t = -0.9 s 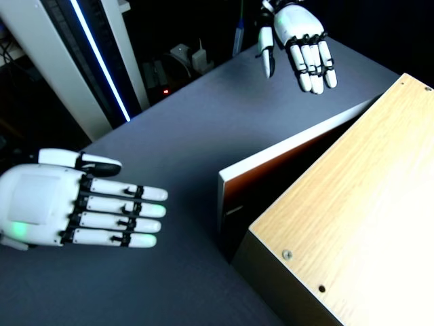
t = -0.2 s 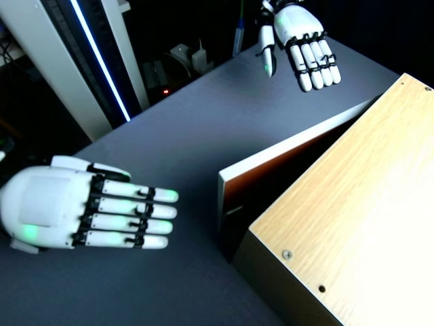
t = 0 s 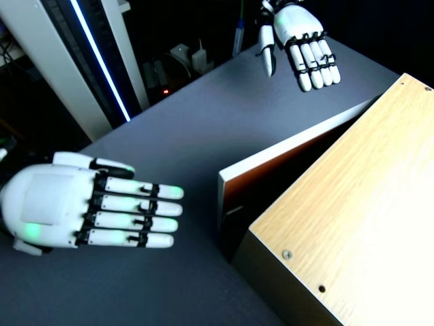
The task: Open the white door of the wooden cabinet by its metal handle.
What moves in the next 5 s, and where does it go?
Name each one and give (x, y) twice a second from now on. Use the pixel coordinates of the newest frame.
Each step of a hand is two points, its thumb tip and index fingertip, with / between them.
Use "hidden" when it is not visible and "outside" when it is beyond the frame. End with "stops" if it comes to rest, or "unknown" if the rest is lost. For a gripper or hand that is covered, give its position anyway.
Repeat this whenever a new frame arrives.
white cabinet door with brown inner face: (288, 181) (288, 181) (288, 181) (287, 180) (286, 176) (284, 173) (282, 166) (280, 158) (279, 150) (278, 142) (279, 132)
left robot hand: (133, 172)/(182, 193) (146, 175)/(197, 199) (156, 178)/(207, 205) (162, 178)/(214, 208) (169, 175)/(223, 202) (177, 172)/(232, 197) (173, 160)/(228, 181) (166, 145)/(222, 162) (160, 131)/(216, 144) (159, 123)/(214, 132) (158, 114)/(213, 119)
right robot hand: (270, 76)/(307, 90) (269, 76)/(307, 90) (269, 76)/(307, 90) (270, 76)/(307, 90) (270, 75)/(306, 90) (269, 75)/(306, 90) (270, 74)/(307, 88) (271, 73)/(309, 86) (272, 72)/(311, 84) (277, 70)/(315, 81) (278, 70)/(317, 79)

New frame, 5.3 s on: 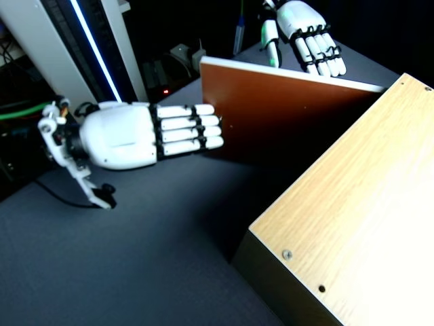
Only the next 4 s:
white cabinet door with brown inner face: (280, 126) (283, 118) (286, 113) (292, 106) (299, 101) (305, 97) stops
left robot hand: (157, 107)/(213, 109) (166, 96)/(221, 95) (175, 92)/(229, 88) (186, 79)/(238, 72) (198, 65)/(248, 56) (209, 54)/(256, 43) (205, 58)/(254, 49) (184, 88)/(237, 88) (161, 121)/(216, 132)
right robot hand: (277, 70)/(315, 78) (277, 69)/(316, 77) (273, 69)/(317, 77) (277, 69)/(317, 76) (278, 69)/(318, 76) (278, 68)/(318, 76) (278, 68)/(318, 75) (278, 63)/(320, 70) (279, 57)/(324, 64)

